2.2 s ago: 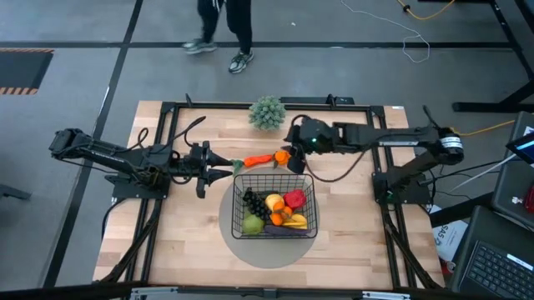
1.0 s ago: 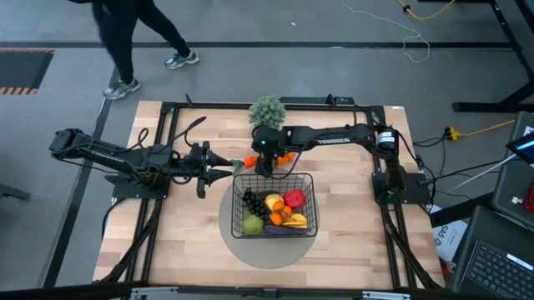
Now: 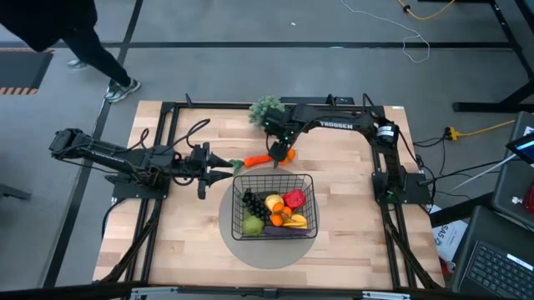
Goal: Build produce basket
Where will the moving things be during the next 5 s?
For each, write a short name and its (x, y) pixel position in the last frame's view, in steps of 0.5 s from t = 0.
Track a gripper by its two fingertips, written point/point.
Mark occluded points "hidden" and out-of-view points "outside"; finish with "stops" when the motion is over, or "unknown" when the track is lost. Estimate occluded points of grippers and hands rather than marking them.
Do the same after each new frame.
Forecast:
orange tangerine cluster with leaves: (285, 155) (285, 155) (286, 155) (288, 149) (290, 138) (285, 182) (279, 190) (268, 192) (262, 195) (260, 201) (260, 203)
robot's right gripper: (278, 150)/(283, 141) (279, 156)/(285, 147) (279, 160)/(284, 152) (287, 158)/(289, 155) (285, 142)/(288, 138) (285, 182)/(286, 178) (284, 187)/(286, 182) (263, 188)/(264, 182) (262, 194)/(261, 188) (259, 198)/(258, 185) (264, 198)/(262, 185)

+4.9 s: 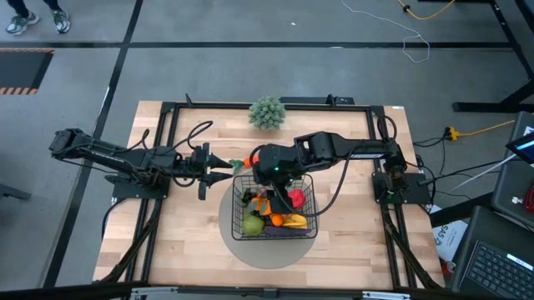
robot's left gripper: (233, 167)/(233, 175) (233, 167)/(233, 175) (233, 167)/(233, 175) (233, 167)/(233, 175) (233, 167)/(233, 175) (233, 167)/(233, 175) (231, 155)/(233, 162) (230, 145)/(233, 152) (237, 141)/(240, 147) (242, 134)/(245, 140) (248, 149)/(250, 154)
robot's right gripper: (261, 198)/(260, 185) (286, 181)/(287, 168) (325, 176)/(324, 163) (304, 203)/(302, 191) (310, 218)/(304, 205) (320, 209)/(314, 196) (325, 206)/(319, 193) (323, 199)/(319, 186) stops

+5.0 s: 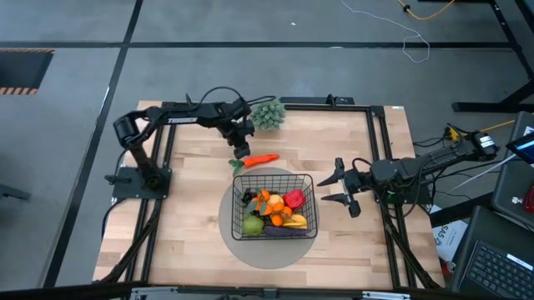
orange carrot with green top: (255, 161) (254, 159) (252, 153) (241, 146) (235, 145) (223, 150) (228, 142) (258, 170) (265, 198) (267, 212) (268, 219)
robot's left gripper: (248, 149)/(250, 154) (252, 153)/(253, 159) (249, 151)/(250, 158) (233, 145)/(235, 151) (227, 147)/(229, 152) (222, 150)/(223, 153) (225, 143)/(226, 147) (256, 168)/(255, 172) (265, 201)/(264, 205) (265, 213)/(265, 217) (263, 216)/(262, 225)

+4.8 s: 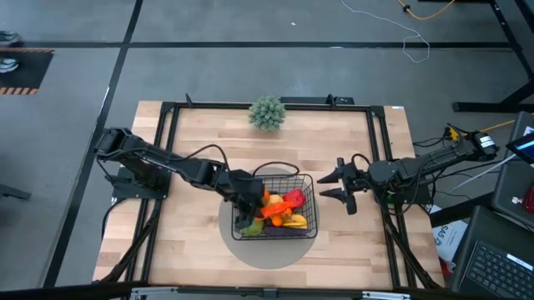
orange carrot with green top: (267, 211) (269, 232) stops
robot's left gripper: (265, 209)/(264, 217) (262, 219)/(261, 228) (255, 222)/(255, 231) (228, 198)/(223, 208) (200, 179)/(194, 189) (198, 176)/(193, 186) (201, 179)/(197, 188) (208, 183)/(204, 192) (209, 183)/(205, 193) stops
robot's right gripper: (319, 193)/(318, 183) (320, 196)/(318, 186) (320, 196)/(318, 186) (326, 193)/(323, 182) (326, 193)/(323, 182) (326, 193)/(323, 182) (326, 194)/(323, 182) (326, 194)/(323, 182) (326, 193)/(323, 181) (327, 183)/(326, 171) (334, 175)/(334, 163)

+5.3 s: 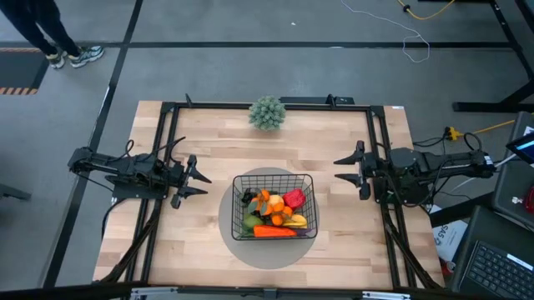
robot's right gripper: (334, 175)/(334, 164) (335, 175)/(335, 163) (343, 168)/(342, 156) (337, 177)/(336, 165) (336, 180)/(334, 169) stops

